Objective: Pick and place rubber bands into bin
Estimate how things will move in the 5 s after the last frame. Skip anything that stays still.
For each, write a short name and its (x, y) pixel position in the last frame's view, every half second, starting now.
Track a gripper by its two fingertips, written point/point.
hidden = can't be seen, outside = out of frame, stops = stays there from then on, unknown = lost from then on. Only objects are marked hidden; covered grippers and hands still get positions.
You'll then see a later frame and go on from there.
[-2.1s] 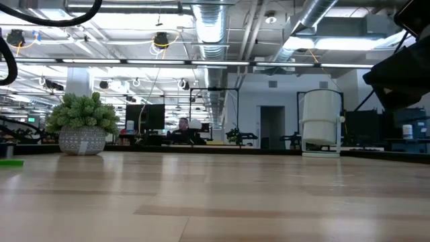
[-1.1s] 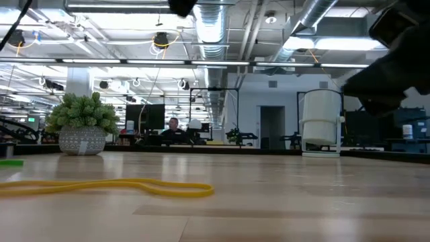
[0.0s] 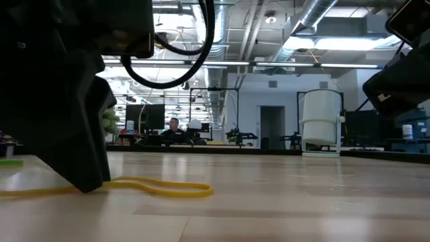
yellow rubber band: (101, 188) (99, 187) (159, 132) (188, 116) (186, 119) (177, 118) (198, 115) (215, 97) (225, 81) hidden hidden
robot's left gripper: (105, 196)/(97, 203) (101, 201)/(101, 201) (192, 57)/(192, 57) (216, 48)/(216, 48) (219, 53)/(219, 53) (222, 49)/(222, 49) (232, 40)/(232, 40) (230, 38)/(230, 38) outside outside outside
robot's right gripper: (380, 81)/(371, 87) (380, 82)/(371, 88) (379, 82)/(371, 88) (342, 42)/(335, 50) (234, 50)/(229, 60) (223, 49)/(219, 59) (222, 60)/(219, 69) (222, 67)/(222, 67) outside outside outside

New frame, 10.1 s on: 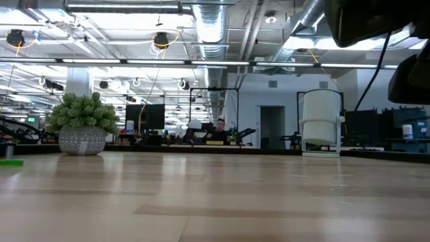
green rubber band: hidden hidden hidden (428, 204) (426, 191) (423, 120) hidden hidden hidden hidden hidden

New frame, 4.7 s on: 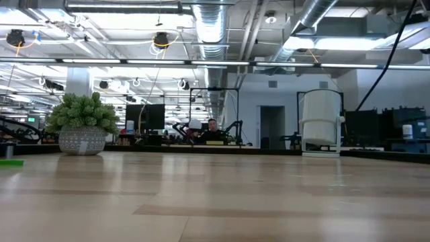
green rubber band: (9, 163) (9, 163) (9, 163) (9, 163) (9, 163) (9, 163) (9, 163) (76, 71) hidden hidden hidden
robot's left gripper: outside outside outside outside outside (19, 146)/(20, 146) (7, 172)/(8, 174) (81, 109)/(81, 109) outside outside outside
robot's right gripper: outside outside/(418, 5) outside (388, 32)/(379, 43) (360, 81)/(355, 89) (337, 60)/(333, 67) (336, 54)/(332, 61) (333, 49)/(329, 56) (322, 52)/(319, 59) (324, 63)/(321, 68) (330, 51)/(326, 58)

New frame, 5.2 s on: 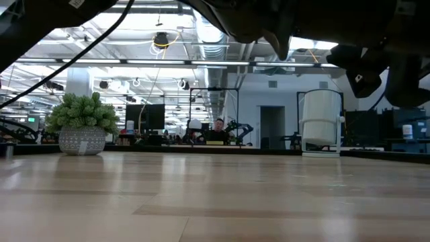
robot's left gripper: outside outside outside outside (91, 4)/outside (110, 6)/(112, 1) outside (112, 4)/outside (103, 10)/(98, 4) outside (95, 7)/outside
robot's right gripper: (330, 52)/(326, 59) (329, 59)/(325, 64) outside/(339, 0) outside outside/(361, 1) outside/(355, 3) outside (359, 6)/(355, 12) (363, 5)/(358, 12) (369, 8)/(364, 15) (363, 15)/(358, 22)

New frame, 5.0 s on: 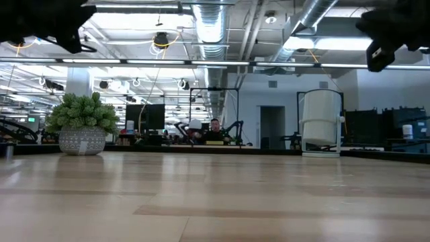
robot's left gripper: (95, 7)/outside (97, 45)/(90, 38) stops
robot's right gripper: (363, 15)/(358, 22) (358, 39)/(353, 45) stops

